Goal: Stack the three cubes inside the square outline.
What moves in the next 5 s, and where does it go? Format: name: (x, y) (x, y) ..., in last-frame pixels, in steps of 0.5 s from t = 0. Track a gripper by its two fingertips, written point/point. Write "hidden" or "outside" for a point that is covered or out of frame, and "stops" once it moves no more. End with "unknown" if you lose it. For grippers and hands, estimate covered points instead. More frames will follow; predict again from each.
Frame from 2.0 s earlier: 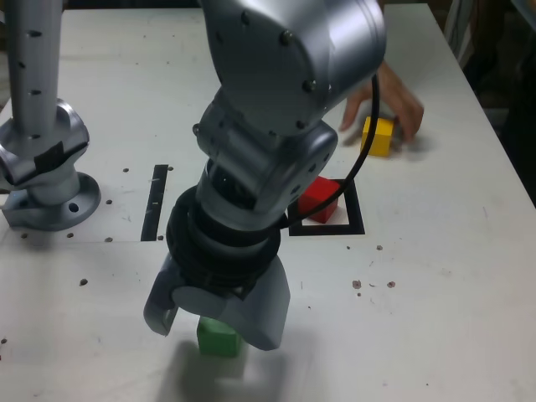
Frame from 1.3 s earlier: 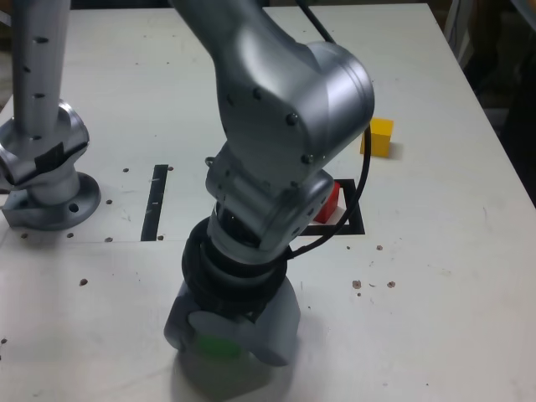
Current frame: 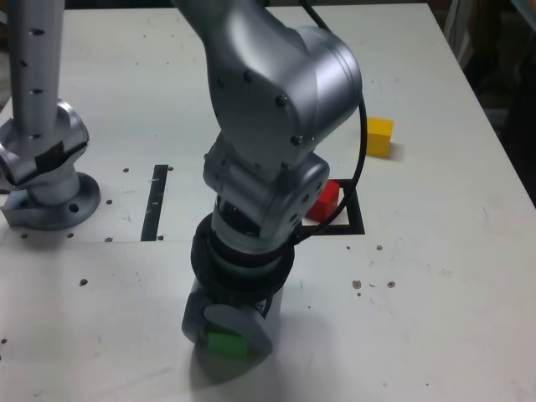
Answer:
green cube: (229, 336) (236, 296) (276, 182) (294, 154) (304, 152) (341, 161) (367, 177) (376, 195) (383, 209) (388, 221) (389, 223)
gripper: (227, 327)/(218, 325) (234, 307)/(225, 304) (271, 182)/(263, 180) (291, 160)/(283, 157) (297, 161)/(289, 158) (341, 163)/(333, 161) (363, 181)/(355, 179) (384, 206)/(366, 201) (415, 220)/(362, 202) (424, 215)/(351, 189) (429, 121)/(354, 94)

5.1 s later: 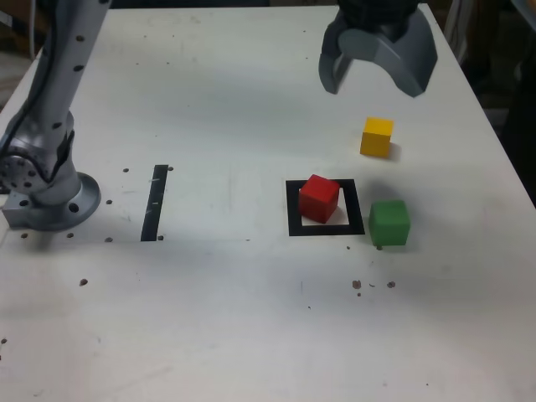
yellow cube: (377, 137) (377, 137) (377, 137) (375, 137) (371, 122) (353, 119) (328, 149) (319, 172) (315, 176) (315, 176) (324, 179)
gripper: (419, 107)/(346, 81) (404, 121)/(342, 98) (399, 162)/(350, 142) (378, 152)/(357, 145) (374, 147)/(363, 144) (356, 118)/(347, 115) (319, 165)/(309, 161) (314, 186)/(302, 181) (323, 189)/(306, 182) (364, 204)/(297, 178) (382, 202)/(305, 176)

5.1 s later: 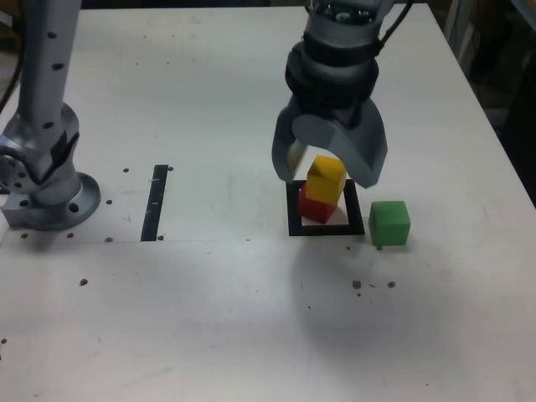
gripper: (376, 196)/(299, 169) (426, 192)/(340, 164) (431, 231)/(356, 196) (430, 244)/(357, 208) (423, 249)/(363, 219) (397, 245)/(374, 234) (379, 232)/(367, 227) (371, 163)/(354, 157) (453, 192)/(378, 161) (428, 226)/(355, 186) (435, 251)/(362, 211)

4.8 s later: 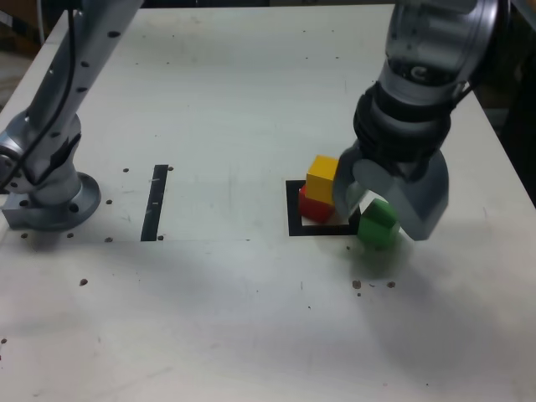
green cube: (380, 224) (379, 224) (378, 225) (381, 224) (382, 212) (366, 164) (336, 124) (321, 140) (321, 150) (322, 157) (322, 158)
gripper: (432, 246)/(360, 204) (421, 255)/(356, 215) (401, 263)/(355, 232) (384, 241)/(367, 230) (376, 229)/(369, 224) (370, 163)/(362, 159) (330, 134)/(322, 131) (317, 152)/(309, 148) (326, 169)/(307, 160) (371, 191)/(301, 158) (361, 165)/(286, 131)

